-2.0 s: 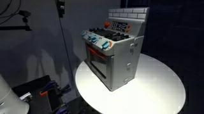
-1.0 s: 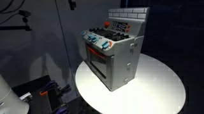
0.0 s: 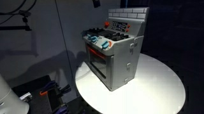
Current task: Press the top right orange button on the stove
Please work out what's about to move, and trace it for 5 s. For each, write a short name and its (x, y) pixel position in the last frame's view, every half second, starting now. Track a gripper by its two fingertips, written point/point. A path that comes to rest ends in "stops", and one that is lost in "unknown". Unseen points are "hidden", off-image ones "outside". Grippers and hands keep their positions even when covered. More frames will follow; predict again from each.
gripper: (98, 7)/(97, 8) (105, 12)/(103, 13) (105, 13)/(103, 13) (109, 15)/(108, 14) (117, 20)/(116, 18) (124, 23)/(122, 20) (129, 24)/(126, 22) (130, 26)/(127, 23) (128, 28)/(126, 25) stops

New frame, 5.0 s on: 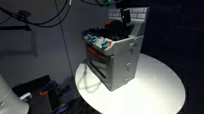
gripper: (128, 30)/(126, 27) (129, 30)/(126, 27) (129, 31)/(127, 28) (130, 31)/(127, 28) (131, 30)/(128, 27) (131, 31)/(128, 27) (132, 30)/(129, 27) (132, 30)/(129, 27) (129, 29)/(126, 26) (121, 26)/(119, 24) (110, 20)/(107, 20)

